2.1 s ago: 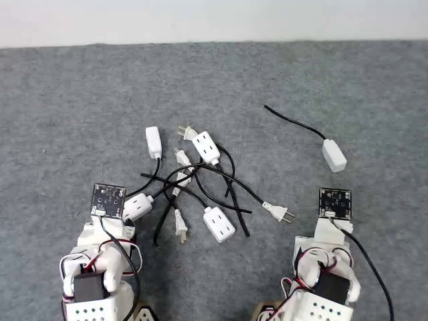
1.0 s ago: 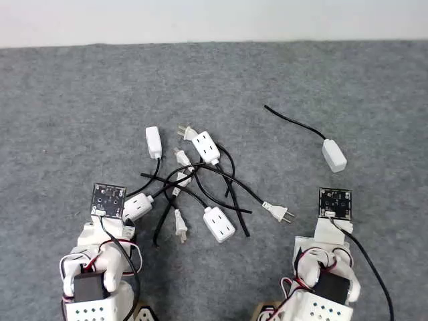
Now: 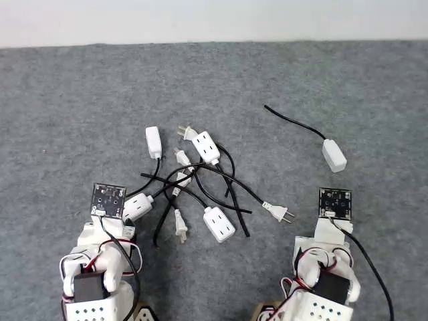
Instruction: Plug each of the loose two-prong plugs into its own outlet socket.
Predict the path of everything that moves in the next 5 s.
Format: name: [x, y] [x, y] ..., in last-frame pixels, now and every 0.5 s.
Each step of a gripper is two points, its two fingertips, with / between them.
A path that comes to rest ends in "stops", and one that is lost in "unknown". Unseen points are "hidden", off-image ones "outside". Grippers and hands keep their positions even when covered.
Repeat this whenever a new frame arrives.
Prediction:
white outlet socket with black cord: [155, 194] [155, 194] [155, 194] [155, 194] [155, 194] [155, 194] [157, 195] [159, 197] [160, 200] [159, 203] [157, 201]
white two-prong plug with black cord: [205, 181] [205, 181] [205, 181] [205, 181] [205, 181] [205, 181] [205, 181] [206, 181] [202, 179] [189, 174] [189, 171]
white two-prong plug with black cord: [180, 203] [180, 203] [180, 203] [180, 203] [180, 203] [180, 203] [180, 203] [180, 203] [179, 202] [174, 197] [173, 195]
left gripper: [120, 219]/[127, 219] [120, 197]/[126, 197] [116, 191]/[123, 191] [131, 197]/[140, 200] [126, 199]/[135, 207] [128, 199]/[140, 211] [133, 202]/[146, 214] [140, 204]/[153, 217] [144, 207]/[160, 217] [141, 207]/[164, 208] [139, 204]/[163, 205]
right gripper: [313, 239]/[320, 239] [308, 215]/[315, 215] [308, 205]/[314, 205] [306, 214]/[315, 214] stops

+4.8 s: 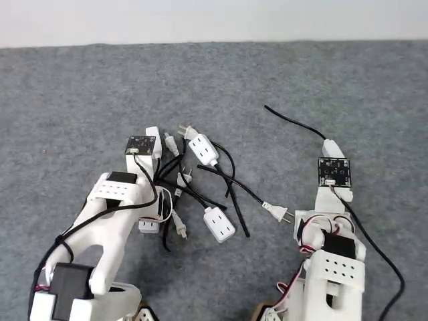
white two-prong plug with black cord: [251, 196] [251, 196] [251, 196] [251, 196] [251, 196] [251, 196] [250, 196] [251, 191] [238, 184] [202, 180] [166, 176]
left gripper: [140, 204]/[163, 205] [138, 203]/[163, 205] [118, 199]/[138, 197] [108, 197]/[127, 192] [107, 197]/[126, 192] [107, 197]/[126, 192] [108, 197]/[126, 191] [110, 196]/[129, 192] [117, 195]/[135, 194] [130, 193]/[146, 199] [143, 192]/[156, 205]
right gripper: [306, 213]/[315, 213] [305, 213]/[314, 213] [290, 210]/[302, 207] [268, 213]/[284, 203] [257, 212]/[274, 198] [257, 209]/[272, 196] [259, 205]/[268, 197] [260, 194]/[266, 189] [248, 187]/[254, 182] [215, 191]/[220, 186] [182, 196]/[187, 190]

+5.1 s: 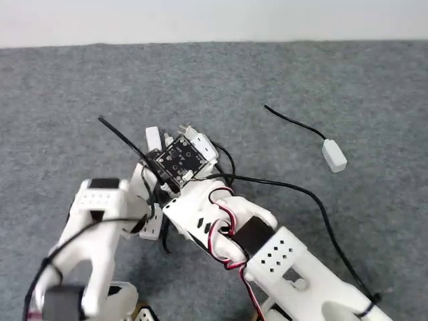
white two-prong plug with black cord: [159, 175] [164, 175] [173, 175] [190, 165] [237, 159] [285, 171] stops
left gripper: [146, 191]/[158, 206] [152, 189]/[165, 203] [135, 187]/[148, 194] [97, 181]/[108, 177] [114, 194]/[140, 191] [114, 192]/[141, 189] [114, 191]/[141, 190] [115, 191]/[142, 191] [116, 192]/[142, 192] [116, 192]/[142, 193] [121, 195]/[147, 197]
right gripper: [175, 197]/[181, 191] [176, 197]/[182, 192] [176, 194]/[182, 189] [181, 182]/[188, 178] [229, 176]/[236, 173] [281, 174]/[288, 174] [283, 171]/[290, 170] [283, 171]/[289, 170] stops

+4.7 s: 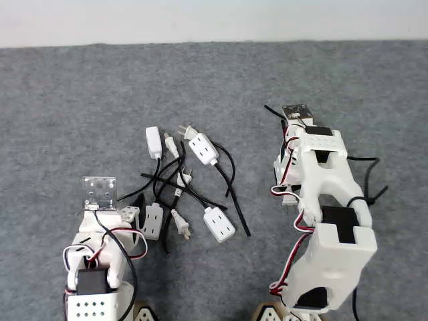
white outlet socket with black cord: [157, 204] [157, 204] [157, 204] [160, 203] [167, 201] [175, 199] [173, 194] [172, 189] [174, 184] [176, 189] [177, 194]
white two-prong plug with black cord: [286, 172] [285, 172] [284, 171] [284, 171] [284, 171] [284, 171] [284, 171] [284, 171] [284, 171] [284, 171] [261, 167]
white outlet socket with black cord: [198, 211] [198, 211] [198, 211] [198, 210] [199, 210] [200, 209] [201, 209] [201, 209] [202, 206] [208, 209] [212, 213]
white two-prong plug with black cord: [189, 171] [189, 171] [189, 171] [189, 171] [190, 171] [191, 171] [190, 161] [190, 152] [195, 149] [198, 154] [197, 157]
white two-prong plug with black cord: [176, 204] [176, 204] [176, 204] [179, 205] [185, 206] [192, 207] [191, 206] [190, 205] stops
white two-prong plug with black cord: [173, 196] [173, 196] [173, 196] [175, 196] [179, 196] [184, 197] [186, 196] [187, 194] [188, 188] [191, 191] [193, 196]
left gripper: [116, 192]/[142, 193] [125, 197]/[150, 199] [133, 202]/[158, 205] [142, 207]/[167, 210] [152, 210]/[177, 215] [162, 213]/[187, 219] [162, 207]/[187, 212] [162, 201]/[187, 205] [163, 195]/[187, 199] [160, 198]/[183, 202] [141, 197]/[165, 199]
right gripper: [281, 173]/[288, 172] [280, 173]/[287, 172] [279, 173]/[286, 171] [279, 173]/[286, 171] [279, 173]/[286, 171] [279, 173]/[286, 171] [279, 173]/[286, 171] [279, 173]/[286, 171] [279, 173]/[286, 171] [279, 173]/[286, 171] [257, 172]/[263, 170]

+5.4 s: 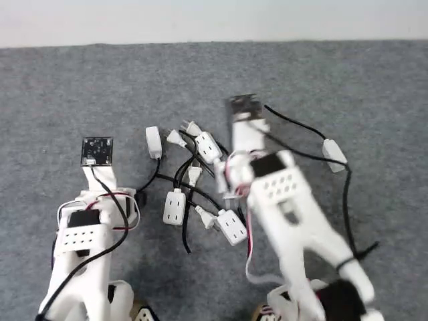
white two-prong plug with black cord: [231, 161] [175, 178] [175, 181] [184, 178] [185, 173] [177, 161] [175, 160] [172, 170] [171, 177] [177, 172] [183, 167]
left gripper: [119, 191]/[144, 191] [111, 189]/[132, 195] [125, 193]/[141, 208] [125, 195]/[138, 204] [114, 184]/[122, 185] [100, 167]/[105, 166] [110, 172]/[115, 172] [135, 184]/[141, 187] [151, 193]/[158, 198] [133, 185]/[139, 188] [114, 177]/[121, 178]
right gripper: [227, 171]/[234, 169] [180, 193]/[186, 189] [181, 197]/[187, 193] [183, 193]/[190, 190] [180, 187]/[187, 184] [173, 178]/[180, 176] [172, 180]/[179, 177] [172, 189]/[178, 185] [172, 195]/[178, 191] [175, 190]/[182, 186] [178, 184]/[185, 181]

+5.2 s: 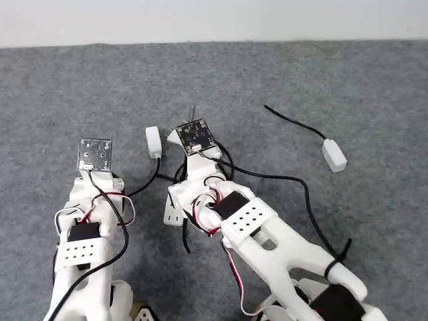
white outlet socket with black cord: [177, 194] [177, 194] [177, 195] [177, 198] [177, 201] [177, 201] [176, 201] [175, 201] hidden hidden [265, 167]
white two-prong plug with black cord: [186, 165] [183, 161] [181, 159] [183, 171] [182, 188] [175, 186] [172, 188] [169, 189] [171, 176] [221, 158] [282, 142]
left gripper: [107, 174]/[114, 174] [108, 174]/[114, 174] [108, 174]/[115, 175] [109, 175]/[115, 175] [109, 176]/[116, 177] [109, 176]/[116, 177] [101, 175]/[107, 175] [80, 173]/[87, 172] stops
right gripper: [179, 181]/[186, 179] [176, 180]/[183, 178] [174, 179]/[182, 177] [173, 189]/[186, 183] [171, 205]/[189, 193] [167, 209]/[186, 196] [164, 212]/[184, 199] [160, 215]/[182, 205] [163, 206]/[182, 197] [206, 188]/[225, 180] [259, 173]/[280, 167]

